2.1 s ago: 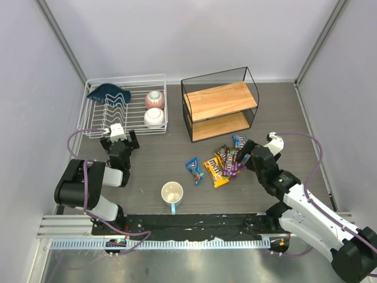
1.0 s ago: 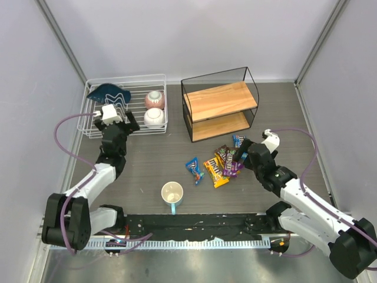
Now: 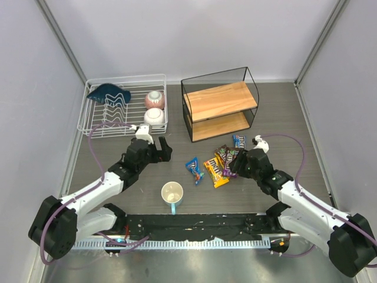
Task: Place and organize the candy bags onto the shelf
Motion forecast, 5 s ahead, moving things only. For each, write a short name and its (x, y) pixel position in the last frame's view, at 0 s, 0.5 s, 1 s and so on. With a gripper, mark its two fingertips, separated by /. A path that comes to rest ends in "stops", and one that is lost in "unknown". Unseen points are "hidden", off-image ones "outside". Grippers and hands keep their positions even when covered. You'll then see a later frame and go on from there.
purple candy bag: (231, 162) (232, 153) (234, 143) (235, 133) (222, 108) (211, 92) (209, 99) (207, 103) stops
robot's left gripper: (152, 149)/(171, 148) (153, 150)/(171, 150) (153, 151)/(172, 151) (152, 154)/(171, 154) (153, 153)/(172, 154) (152, 155)/(170, 156) stops
robot's right gripper: (229, 165)/(239, 168) (229, 167)/(236, 170) (233, 170)/(233, 170) (235, 140)/(235, 140) (227, 108)/(227, 108) (214, 98)/(214, 98) (213, 104)/(213, 104) (210, 108)/(210, 108) (208, 104)/(217, 103) (229, 121)/(240, 122) (244, 158)/(252, 166)

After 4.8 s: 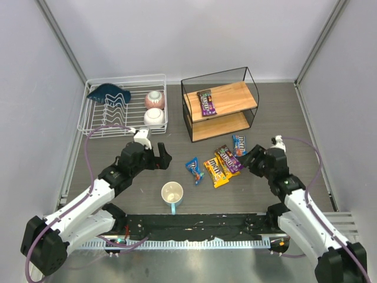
purple candy bag: (229, 159) (229, 159) (229, 159) (228, 159) (227, 158) (230, 144) (233, 129) (233, 113) (228, 101) (222, 97) (222, 97)
robot's right gripper: (239, 158)/(248, 163) (241, 166)/(248, 174) (238, 160)/(244, 168) (236, 160)/(240, 165) (236, 162)/(236, 163) (237, 157)/(237, 157) (240, 136)/(240, 136) (242, 116)/(242, 116) (234, 97)/(234, 97) (229, 98)/(229, 98) (230, 98)/(230, 98)

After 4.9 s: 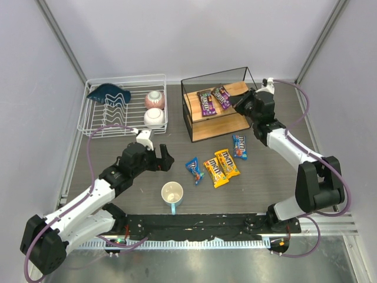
robot's right gripper: (230, 98)/(230, 98) (232, 104)/(232, 104) (231, 104)/(231, 104) (230, 105)/(230, 105) (228, 103)/(231, 107) (233, 100)/(240, 106) (245, 131)/(250, 139) (241, 154)/(245, 162) (241, 158)/(244, 166) (239, 154)/(242, 161) (244, 160)/(244, 160)

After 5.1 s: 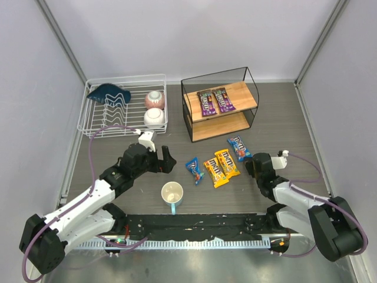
blue candy bag: (239, 149) (258, 147) (254, 123) (248, 110) (242, 98) (238, 89) (240, 92) (241, 95) (243, 99) (244, 102) (246, 106)
robot's right gripper: (246, 159)/(246, 159) (257, 142)/(257, 142) (256, 118)/(256, 118) (249, 84)/(249, 84) (241, 77)/(241, 77) (238, 91)/(238, 91) (241, 94)/(241, 94) (248, 103)/(248, 103) (248, 110)/(248, 110) (250, 109)/(250, 109) (252, 114)/(252, 114)

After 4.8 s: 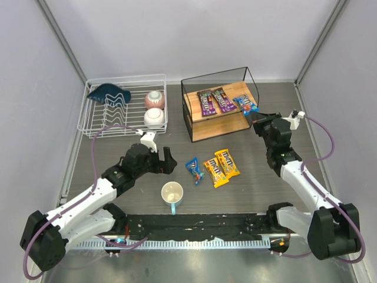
blue candy bag: (246, 105) (247, 107) (246, 109) (245, 109) (243, 110) (243, 110) (243, 110) (243, 104) (241, 99) (238, 96) (237, 96)
robot's right gripper: (252, 113)/(252, 113) (252, 116)/(252, 116) (252, 117)/(252, 117) (249, 118)/(249, 118) (249, 118)/(249, 118) (249, 119)/(249, 119) (250, 119)/(250, 119) (249, 113)/(249, 113) (246, 108)/(246, 108) (243, 106)/(243, 106) (242, 105)/(242, 105)

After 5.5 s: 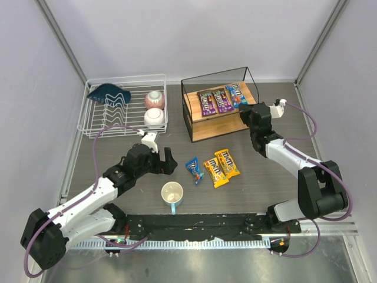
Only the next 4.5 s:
yellow candy bag: (227, 163) (227, 163) (227, 163) (227, 163) (227, 163) (227, 163) (227, 163) (227, 163) (227, 162) (229, 156)
robot's right gripper: (241, 105)/(241, 106) (240, 102)/(242, 107) (242, 100)/(245, 106) (251, 120)/(254, 126) (236, 165)/(242, 173) (233, 172)/(239, 180) (233, 171)/(237, 178) (233, 171)/(235, 175) (235, 171)/(235, 171) (237, 161)/(237, 161)

